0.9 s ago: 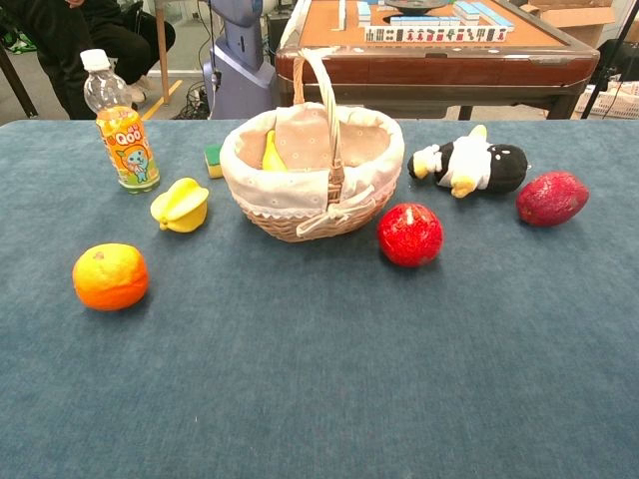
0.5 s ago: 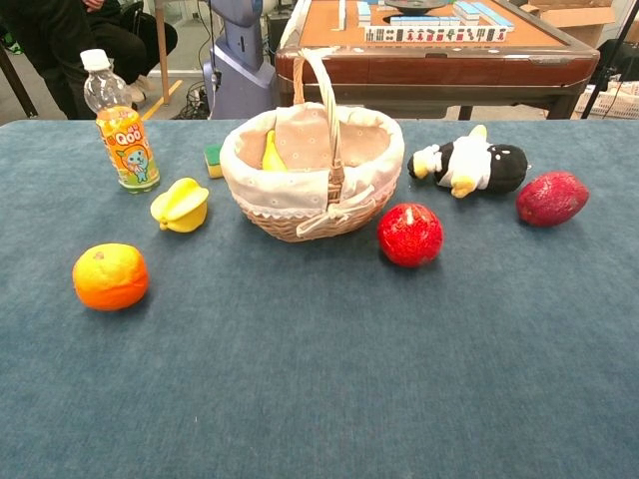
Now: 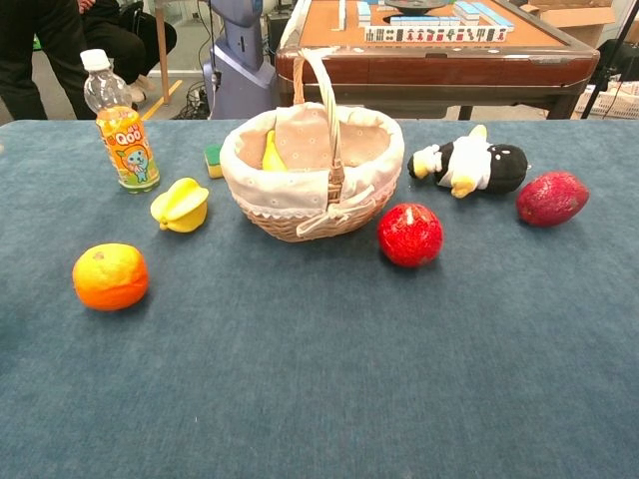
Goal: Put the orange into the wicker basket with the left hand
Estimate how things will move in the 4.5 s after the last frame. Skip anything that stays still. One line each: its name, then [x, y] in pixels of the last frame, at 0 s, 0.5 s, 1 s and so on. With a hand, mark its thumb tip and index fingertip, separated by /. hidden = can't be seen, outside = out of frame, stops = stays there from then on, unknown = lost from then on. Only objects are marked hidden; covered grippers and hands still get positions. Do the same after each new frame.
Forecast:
orange: [111, 276] [111, 276] [112, 271] [119, 246] [156, 166] [206, 121] [241, 116] [275, 139] [315, 157] [339, 166]
left robot hand: outside [47, 299]/[127, 201] [88, 305]/[155, 223] [105, 278]/[149, 213] [150, 198]/[177, 133] [206, 150]/[219, 88] [242, 142]/[251, 78] [239, 139]/[245, 53] [116, 154]/[127, 59] [26, 166]/[40, 69]

